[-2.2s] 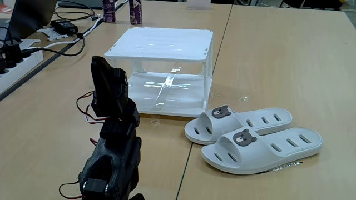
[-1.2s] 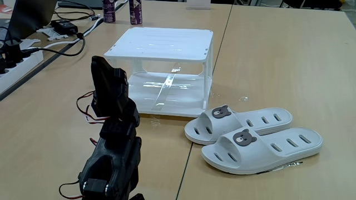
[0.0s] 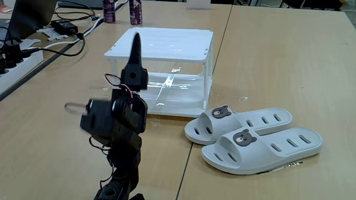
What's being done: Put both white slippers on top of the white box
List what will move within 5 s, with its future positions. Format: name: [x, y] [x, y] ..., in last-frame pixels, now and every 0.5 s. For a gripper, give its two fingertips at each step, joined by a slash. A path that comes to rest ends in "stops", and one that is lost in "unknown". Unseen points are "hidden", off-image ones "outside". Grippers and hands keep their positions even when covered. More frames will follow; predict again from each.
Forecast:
white slipper with bear: [238, 124] [238, 124] [238, 124] [242, 123] [245, 121] [249, 119] [250, 116] [248, 76] [245, 12] [169, 11] [125, 11]
gripper: [137, 32]/[137, 32] [153, 93]/[153, 93] [179, 107]/[177, 113] [214, 105]/[211, 117] [233, 101]/[230, 113] [237, 104]/[233, 117] [241, 100]/[241, 102] [255, 70]/[254, 71] outside outside [124, 1]/[124, 2]

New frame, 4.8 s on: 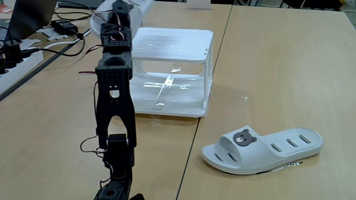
white slipper with bear: [123, 11] [127, 12] [137, 22] [135, 28] [135, 36] stops
gripper: outside outside [134, 8]/[134, 8] [133, 8]/[132, 16] [134, 19]/[132, 32] [136, 15]/[134, 30] [195, 36]/[195, 36] [189, 90]/[189, 90] [219, 139]/[219, 139] [235, 132]/[232, 138] [249, 130]/[245, 141]

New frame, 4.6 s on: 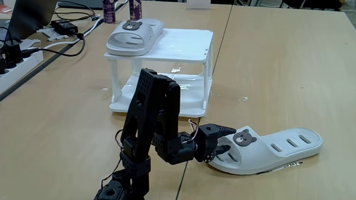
white slipper with bear: [261, 151] [262, 150] [262, 150] [290, 116] [284, 28] [190, 12] [186, 23] [182, 34] [180, 39] stops
gripper: [237, 132]/[234, 141] [254, 127]/[250, 138] [259, 133]/[256, 141] [285, 103]/[285, 103] [273, 13]/[273, 13] outside [187, 5]/[187, 6] [181, 14]/[181, 15] [180, 22]/[178, 32] [172, 28]/[170, 39] outside

